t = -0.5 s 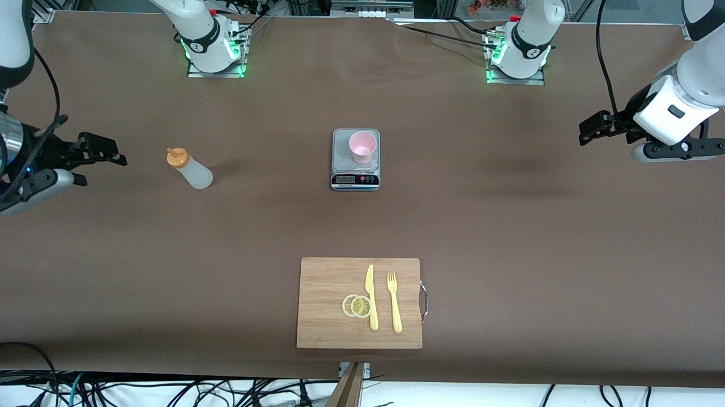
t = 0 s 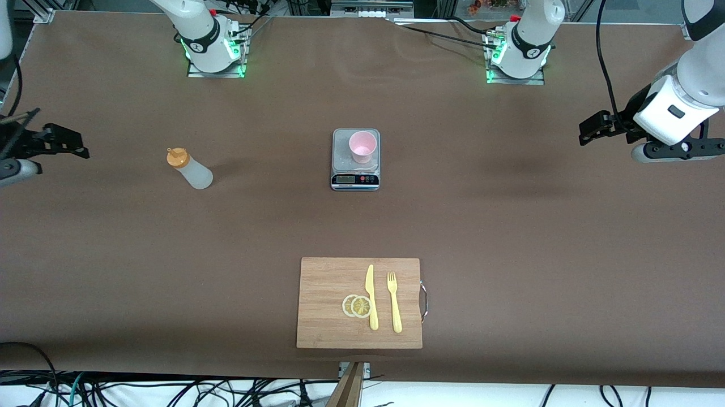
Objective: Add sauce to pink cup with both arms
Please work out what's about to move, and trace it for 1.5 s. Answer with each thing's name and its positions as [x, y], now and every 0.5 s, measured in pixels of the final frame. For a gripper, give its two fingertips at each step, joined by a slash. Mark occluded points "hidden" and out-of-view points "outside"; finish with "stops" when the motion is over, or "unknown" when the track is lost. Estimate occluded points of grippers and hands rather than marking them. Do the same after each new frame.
robot's right gripper: [42, 169]/[85, 155] [32, 147]/[76, 141] [53, 140]/[96, 137] [54, 142]/[97, 140]

